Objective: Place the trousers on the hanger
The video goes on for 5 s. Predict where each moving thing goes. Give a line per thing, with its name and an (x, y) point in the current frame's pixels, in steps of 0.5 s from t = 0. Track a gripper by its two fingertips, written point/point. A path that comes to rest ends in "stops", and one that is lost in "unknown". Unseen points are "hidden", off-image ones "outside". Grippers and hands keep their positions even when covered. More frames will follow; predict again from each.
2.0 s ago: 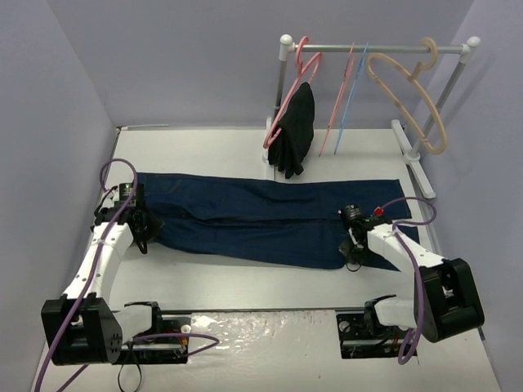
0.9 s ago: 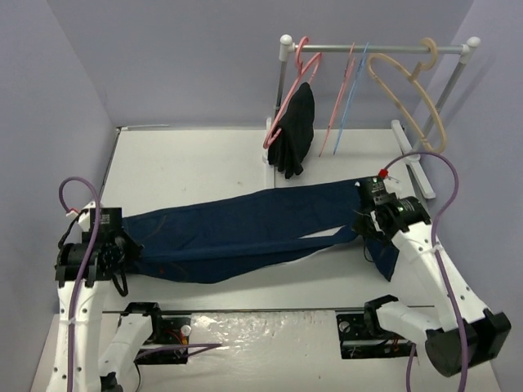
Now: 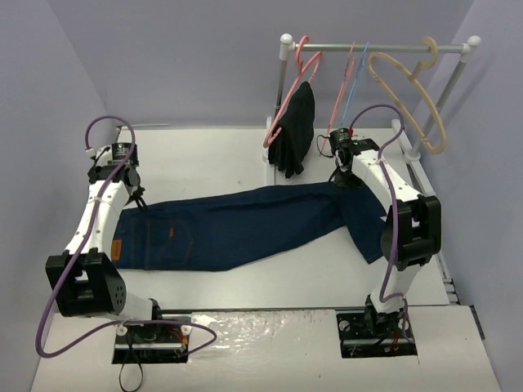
dark blue denim trousers: (249, 226) (249, 226) (249, 226) (234, 230) (215, 238) (215, 238) (215, 238) (215, 238) (214, 238) (213, 236) (216, 233)
left gripper: (145, 190)/(135, 200) (155, 184)/(137, 197) (192, 227)/(169, 243) (181, 217)/(155, 252) (180, 225)/(150, 261) (182, 224)/(148, 261) stops
right gripper: (337, 185)/(354, 189) (323, 183)/(343, 192) (292, 220)/(298, 235) (259, 226)/(265, 241) (227, 238)/(235, 254) (277, 257)/(284, 278) (301, 254)/(307, 274) (304, 259)/(309, 272) (318, 254)/(320, 257) (342, 213)/(349, 216) (355, 186)/(380, 194)

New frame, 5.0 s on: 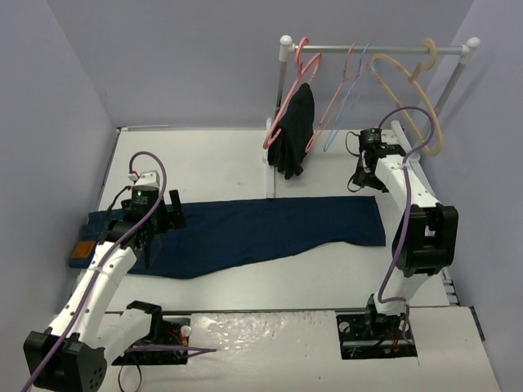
dark blue denim trousers: (216, 233) (216, 233) (216, 233) (219, 234) (224, 235) (228, 236) (239, 239) stops
left gripper: (181, 226)/(147, 265) (182, 226)/(149, 264) (188, 226)/(159, 252) (197, 236)/(164, 254) (203, 232)/(172, 251) (210, 227)/(182, 247) (221, 226)/(195, 247) (178, 207)/(153, 224) (160, 202)/(134, 220) (160, 209)/(141, 226) (153, 217)/(150, 219)
right gripper: (355, 184)/(382, 193) (343, 205)/(370, 216) (301, 217)/(323, 231) (327, 223)/(350, 242) (321, 225)/(346, 243) (309, 226)/(336, 242) (316, 230)/(343, 243) (310, 222)/(338, 227) (304, 226)/(332, 227) (305, 235)/(333, 234) (305, 237)/(333, 235)

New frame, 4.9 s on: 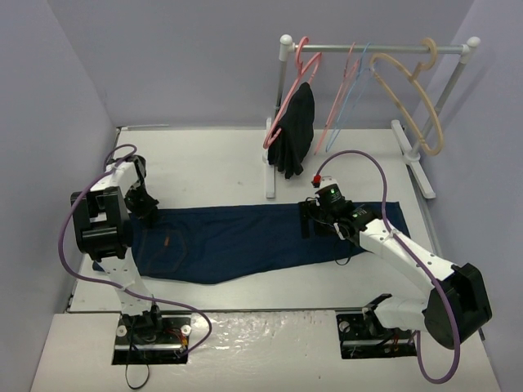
dark blue denim trousers: (239, 239) (241, 235) (240, 231) (238, 227) (237, 225) (237, 229) (239, 234) stops
left gripper: (154, 220)/(150, 222) (151, 205)/(148, 208) (150, 193)/(141, 199) (149, 182)/(133, 192) (164, 189)/(143, 204) (188, 228)/(167, 245) (184, 205)/(158, 226) (189, 198)/(158, 204) (179, 196)/(151, 209) (174, 197)/(150, 215) (166, 206)/(160, 211)
right gripper: (305, 237)/(333, 235) (305, 237)/(333, 235) (303, 235)/(331, 234) (300, 233)/(329, 233) (290, 232)/(318, 233) (281, 234)/(308, 238) (295, 230)/(323, 233) (301, 229)/(328, 230) (302, 232)/(329, 232) (302, 235)/(329, 233) (279, 223)/(302, 217)

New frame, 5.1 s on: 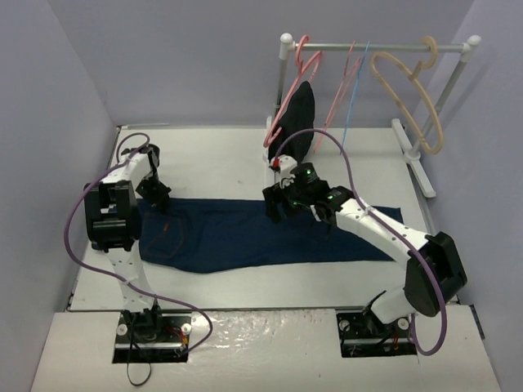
dark blue denim trousers: (239, 233) (240, 234) (242, 237) (242, 238) (240, 236) (236, 231) (233, 227) (233, 225) (233, 221) (234, 216) (234, 216)
left gripper: (165, 207)/(162, 210) (160, 212)/(157, 214) (159, 216)/(156, 219) (157, 216)/(154, 218) (148, 206)/(145, 208) (145, 202)/(142, 204) (143, 198)/(140, 200) (144, 192)/(141, 194) (149, 184)/(146, 187) (158, 176)/(153, 181) (160, 161)/(146, 179)
right gripper: (275, 221)/(297, 215) (257, 220)/(276, 212) (258, 220)/(273, 217) (266, 220)/(269, 220) (262, 212)/(266, 212) (261, 205)/(264, 205) (259, 199)/(262, 199) (253, 196)/(257, 196) (245, 196)/(248, 196) (243, 195)/(249, 197) (255, 192)/(274, 203)

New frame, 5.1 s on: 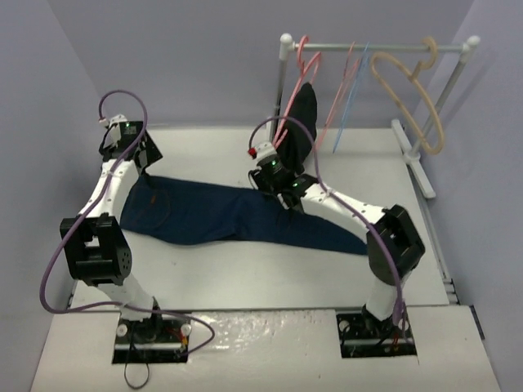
dark blue denim trousers: (234, 216) (231, 216) (227, 222) (223, 228) (222, 229) (222, 229) (223, 228) (226, 227) (230, 226) stops
left gripper: (160, 158)/(144, 179) (183, 206)/(156, 223) (175, 209)/(151, 232) (168, 212)/(147, 242) (178, 221)/(152, 247) (179, 222)/(152, 247) stops
right gripper: (258, 191)/(281, 204) (285, 224)/(300, 239) (324, 222)/(342, 239) (363, 221)/(384, 239) (363, 214)/(383, 231) (360, 216)/(380, 230) (367, 218)/(376, 225) (373, 209)/(377, 211) (376, 197)/(380, 199) (372, 206)/(379, 212) (365, 218)/(383, 234)

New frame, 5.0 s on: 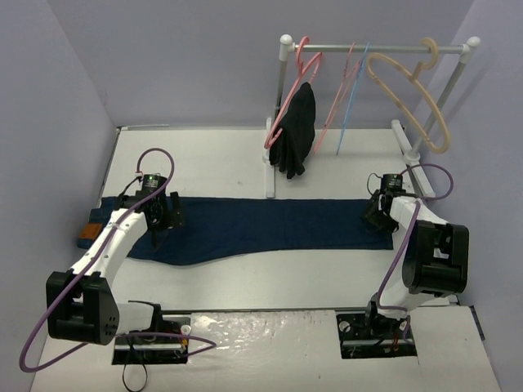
dark blue denim trousers: (230, 226) (231, 226) (232, 223) (232, 223) (232, 223) (233, 223) (234, 224) (239, 225) stops
right gripper: (364, 217)/(382, 234) (368, 221)/(387, 240) (371, 209)/(390, 227) (383, 201)/(400, 221) (381, 213)/(395, 231) (385, 214)/(393, 225) (389, 214)/(392, 218) (393, 226)/(395, 229) (391, 234)/(397, 241) (382, 221)/(396, 238) (382, 216)/(398, 233)

